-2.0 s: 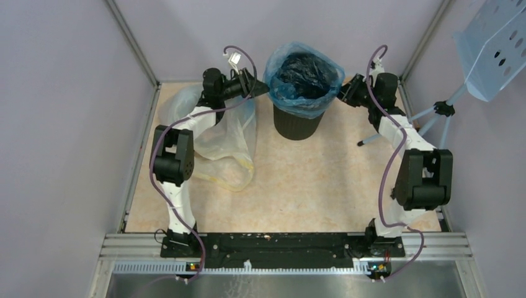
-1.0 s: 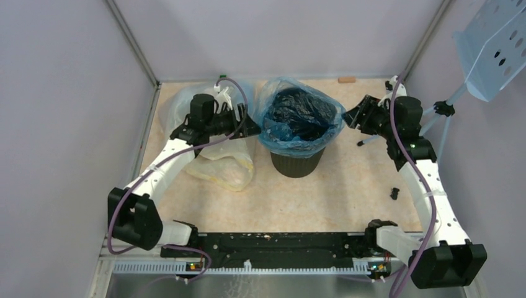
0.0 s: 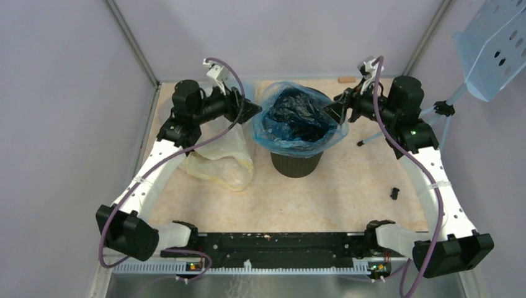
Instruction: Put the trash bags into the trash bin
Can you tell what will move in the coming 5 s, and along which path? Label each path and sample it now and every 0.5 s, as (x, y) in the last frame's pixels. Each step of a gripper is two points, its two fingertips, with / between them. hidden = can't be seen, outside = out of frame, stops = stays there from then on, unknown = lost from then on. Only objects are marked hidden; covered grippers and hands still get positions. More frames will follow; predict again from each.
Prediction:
robot's left gripper: (251, 101)/(261, 107) (258, 93)/(266, 99) (263, 91)/(263, 91) (266, 85)/(266, 85) (270, 98)/(270, 98) (271, 114)/(271, 114) (266, 107)/(266, 107) (263, 113)/(263, 113) stops
robot's right gripper: (322, 107)/(334, 98) (321, 103)/(330, 97) (324, 97)/(324, 97) (327, 86)/(327, 85) (327, 91)/(327, 91) (325, 105)/(326, 105) (348, 95)/(359, 98) (351, 124)/(360, 129) (343, 124)/(349, 130) (342, 129)/(343, 130) (341, 136)/(341, 137)

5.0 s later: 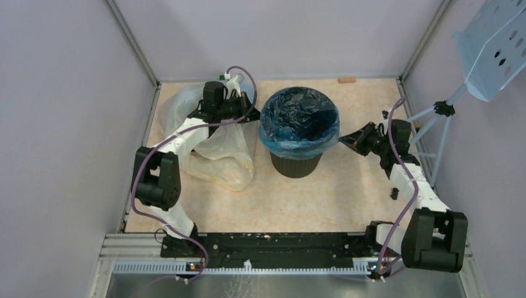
robot's left gripper: (264, 116)/(264, 116) (264, 122)/(264, 122) (249, 127)/(258, 125) (253, 162)/(260, 158) (269, 156)/(271, 151) (273, 151)/(275, 149) (275, 155)/(275, 155) (274, 168)/(274, 168) (275, 168)/(275, 168) (269, 164)/(272, 163) (243, 127)/(251, 125)
robot's right gripper: (340, 138)/(340, 138) (353, 119)/(358, 122) (310, 121)/(310, 121) (302, 131)/(303, 131) (299, 131)/(299, 131) (296, 134)/(296, 134) (294, 145)/(294, 145) (295, 151)/(295, 151) (295, 157)/(295, 157) (296, 159)/(297, 159) (296, 143)/(296, 143)

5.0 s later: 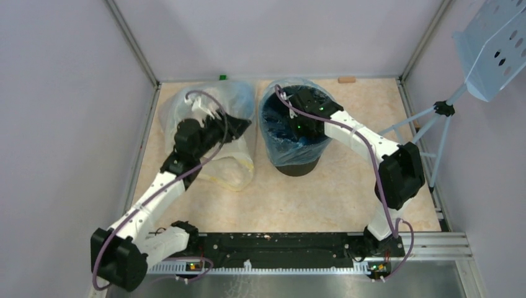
robot's left gripper: (243, 123)/(250, 121) (256, 91)/(266, 92) (271, 91)/(275, 92) (273, 86)/(273, 86) (274, 97)/(274, 97) (275, 101)/(275, 101) (276, 102)/(276, 102) (280, 104)/(280, 104) (280, 104)/(280, 104) (266, 103)/(272, 99) (232, 102)/(247, 101)
robot's right gripper: (296, 143)/(296, 143) (297, 142)/(298, 142) (297, 143)/(297, 142) (297, 145)/(298, 145) (297, 154)/(298, 154) (297, 160)/(298, 160) (296, 166)/(296, 166) (297, 169)/(297, 169) (298, 160)/(298, 159) (296, 125)/(301, 123) (323, 116)/(348, 112)

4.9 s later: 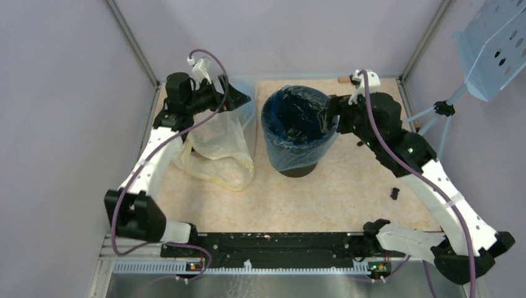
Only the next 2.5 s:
robot's left gripper: (235, 100)/(249, 97) (214, 145)/(233, 147) (207, 146)/(227, 148) (199, 146)/(220, 147) stops
robot's right gripper: (319, 113)/(344, 109) (346, 141)/(371, 142) (347, 152)/(371, 153) (355, 150)/(378, 154) (358, 146)/(381, 150) (358, 145)/(381, 149)

